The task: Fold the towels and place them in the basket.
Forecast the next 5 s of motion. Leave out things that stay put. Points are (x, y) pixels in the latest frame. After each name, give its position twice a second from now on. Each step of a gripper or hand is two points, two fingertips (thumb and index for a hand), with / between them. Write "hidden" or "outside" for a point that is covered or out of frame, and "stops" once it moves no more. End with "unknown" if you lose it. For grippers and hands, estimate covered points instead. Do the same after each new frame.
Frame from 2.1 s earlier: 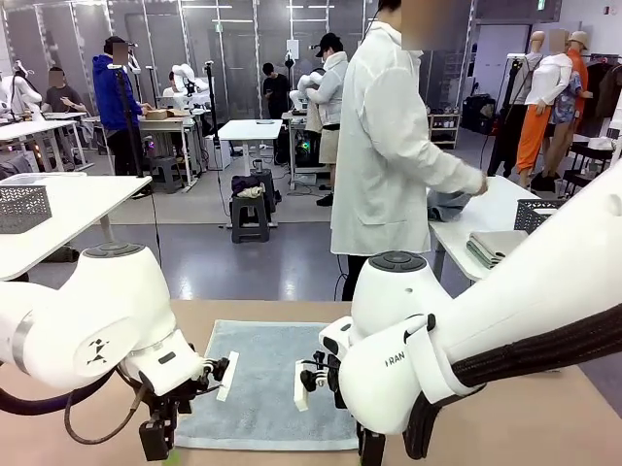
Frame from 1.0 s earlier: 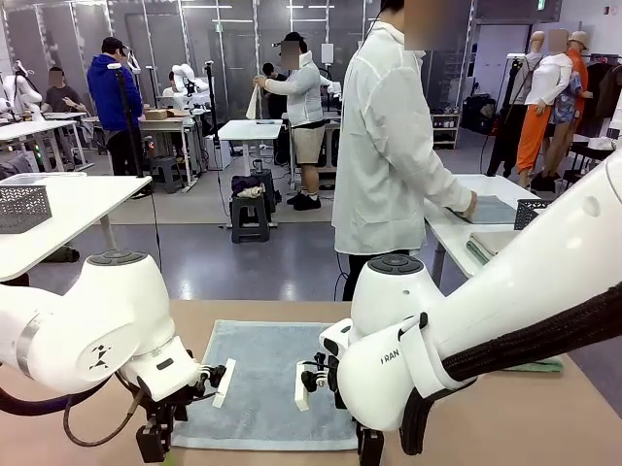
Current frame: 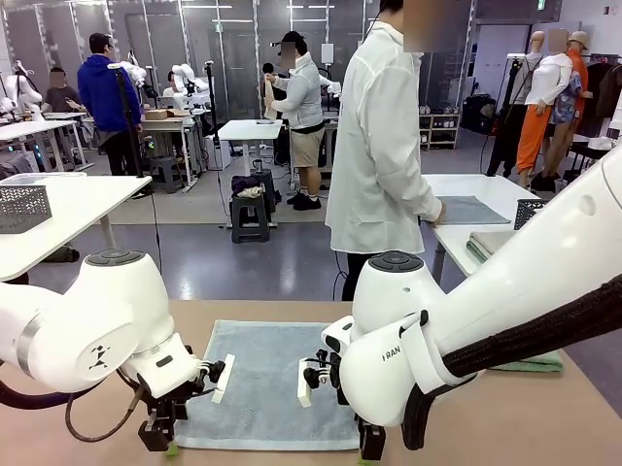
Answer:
light blue towel: (274, 386) (274, 386) (274, 386) (275, 386) (275, 386) (275, 386) (275, 385) (277, 371) (279, 359) stops
grey-blue towel: (463, 210) (465, 210) (466, 209) (467, 209) (468, 208) (466, 205) (461, 197) (459, 194) (461, 202) (458, 206) hidden
hand on the left: (442, 216)/(436, 223) (463, 202)/(459, 210) (473, 205)/(472, 212) (483, 207)/(486, 215) (485, 210)/(489, 217) (453, 213)/(450, 219) (433, 225)/(427, 230) outside outside outside outside
hand on the right: outside outside outside outside outside (444, 187)/(450, 187) (445, 176)/(451, 177) (455, 172)/(461, 175) (467, 192)/(474, 193) (468, 204)/(478, 204) outside
robot's left gripper: (171, 455)/(182, 422) (173, 451)/(182, 424) (175, 449)/(183, 425) (179, 443)/(184, 429) (183, 435)/(184, 432) (185, 432)/(186, 430) (185, 432)/(186, 430) (192, 394)/(192, 392) (188, 366)/(188, 365) stops
robot's right gripper: (360, 424)/(363, 464) (360, 427)/(362, 459) (359, 430)/(361, 455) (359, 432)/(361, 452) (359, 439)/(359, 440) (360, 436)/(361, 438) (361, 437)/(361, 439) (359, 409)/(360, 411) (363, 367)/(364, 369) (364, 370)/(364, 372) (363, 362)/(363, 363)

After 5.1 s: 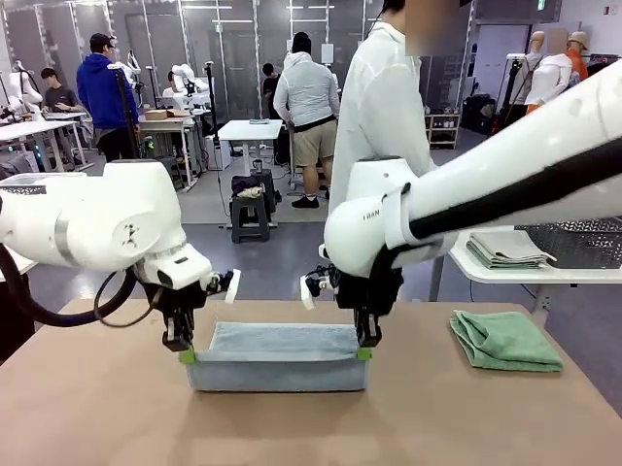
light blue towel: (280, 358) (280, 354) (281, 348) (282, 342) stops
grey-blue towel: hidden (459, 208) hidden hidden hidden hidden (507, 238) stops
dark grey perforated basket: (570, 233) (570, 233) hidden hidden hidden hidden (570, 233) (570, 233) (570, 233) (569, 230) (564, 216)
hand on the left: outside (476, 212)/(474, 217) outside outside outside outside (535, 249)/(539, 259) (479, 257)/(481, 268) outside (418, 261)/(414, 271) (483, 254)/(484, 264)
hand on the right: outside outside outside outside outside outside outside outside (479, 194)/(488, 199) (504, 204)/(514, 210) (513, 191)/(524, 192)
robot's left gripper: (189, 361)/(189, 359) (198, 336)/(198, 336) (206, 325)/(206, 324) (211, 321)/(211, 321) (214, 318)/(215, 315) (208, 312)/(212, 303) (196, 298)/(202, 289) (156, 313)/(168, 300) (151, 309)/(164, 295) (135, 290)/(148, 273) (126, 286)/(142, 272)
robot's right gripper: (363, 356)/(363, 358) (358, 337)/(358, 338) (354, 326)/(354, 327) (353, 322)/(353, 322) (355, 317)/(355, 321) (358, 304)/(360, 316) (352, 299)/(350, 309) (360, 309)/(354, 321) (356, 325)/(347, 336) (344, 326)/(319, 325) (342, 329)/(316, 326)

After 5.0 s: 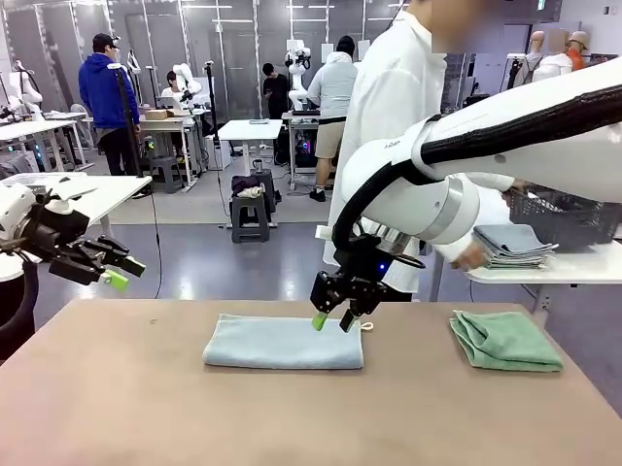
grey-blue towel: (508, 238) (508, 238) (501, 233) hidden (505, 144) (501, 157) hidden hidden hidden hidden hidden
stack of folded towels: (508, 250) (508, 250) (501, 243) hidden (505, 150) (501, 162) hidden hidden hidden hidden hidden
dark grey perforated basket: (564, 216) (510, 192) hidden hidden (486, 196) stops
hand on the left: (483, 254)/(484, 264) (532, 254)/(529, 268) (506, 243)/(500, 253) outside (522, 134)/(521, 145) (512, 147)/(511, 156) outside outside outside outside outside
hand on the right: (513, 191)/(524, 192) outside (454, 174)/(462, 173) outside (451, 178)/(462, 176) (451, 178)/(462, 176) (450, 178)/(460, 176) outside outside (448, 181)/(460, 175) (444, 183)/(455, 178)
robot's left gripper: (126, 286)/(142, 272) (125, 285)/(141, 271) (117, 286)/(141, 266) (116, 285)/(140, 264) (116, 285)/(140, 264) (120, 279)/(141, 257) stops
robot's right gripper: (342, 329)/(316, 326) (355, 338)/(328, 338) (372, 341)/(333, 335) (375, 340)/(333, 332) (378, 342)/(336, 334) (382, 342)/(341, 332) (379, 339)/(340, 330) (376, 341)/(339, 333) (370, 345)/(340, 339) (367, 347)/(341, 342) (357, 348)/(351, 347)

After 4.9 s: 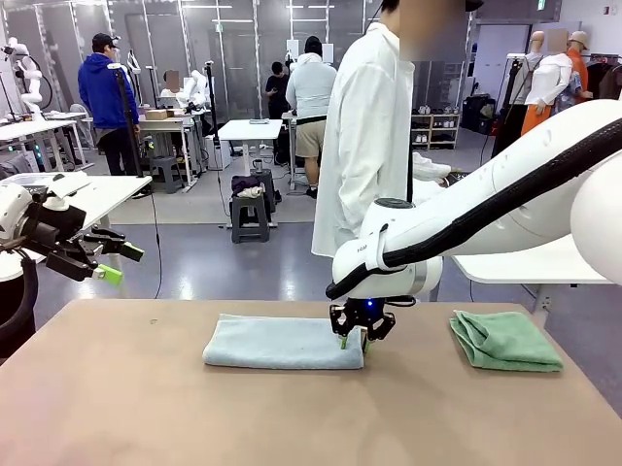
light blue towel: (285, 343) (285, 343) (297, 344) (317, 346) (315, 344) (301, 343) (291, 340) (284, 338) (281, 344) stops
hand on the left: outside outside outside (345, 274)/(337, 281) (321, 273)/(315, 279) outside outside outside outside outside (296, 262)/(293, 268)
hand on the right: (447, 182)/(458, 176) (432, 190)/(442, 188) outside outside outside (412, 255)/(411, 260) outside outside outside outside (392, 259)/(394, 264)
robot's right gripper: (359, 349)/(348, 347) (355, 347)/(354, 347) (359, 347)/(357, 347) (388, 347)/(387, 347) (385, 329)/(384, 329) (336, 309)/(335, 310) (276, 317)/(274, 317) (269, 319)/(267, 319) (258, 329)/(253, 330) (266, 328)/(244, 331) (272, 310)/(235, 313)

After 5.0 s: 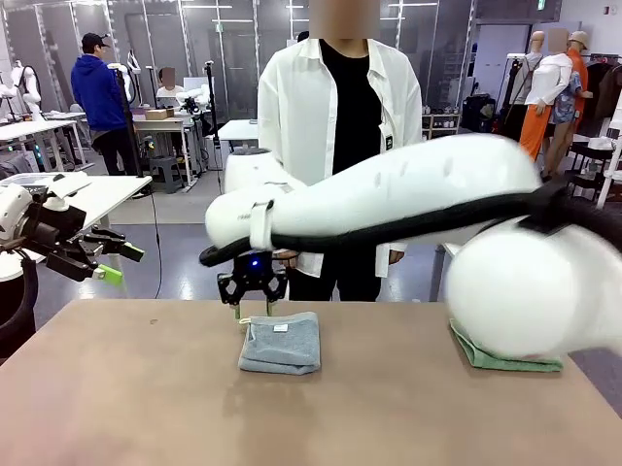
robot's right gripper: (272, 310)/(235, 313) (327, 308)/(286, 301) (355, 316)/(318, 304) (355, 317)/(319, 305) (355, 317)/(319, 305) (355, 317)/(319, 305) (354, 318)/(318, 306) (346, 331)/(312, 319) (334, 333)/(302, 322) (330, 337)/(298, 325) (325, 342)/(299, 332)

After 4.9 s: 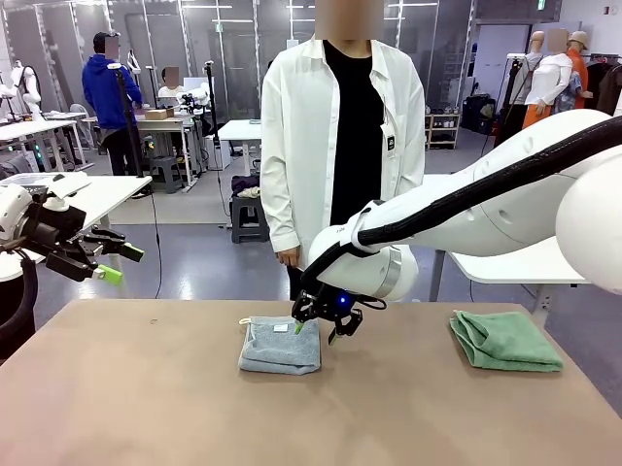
light blue towel: (281, 344) (281, 344) (281, 344) (281, 345) (281, 346) (281, 347) (305, 338) (367, 321) (428, 304) (468, 293) (473, 290)
robot's right gripper: (327, 342)/(299, 331) (324, 341)/(299, 332) (317, 341)/(302, 335) (309, 337)/(308, 337) (310, 339)/(308, 338) (310, 339)/(308, 338) (321, 311)/(319, 310) (397, 277)/(395, 277) (454, 269)/(452, 269) (474, 255)/(472, 255) (477, 254)/(475, 254)

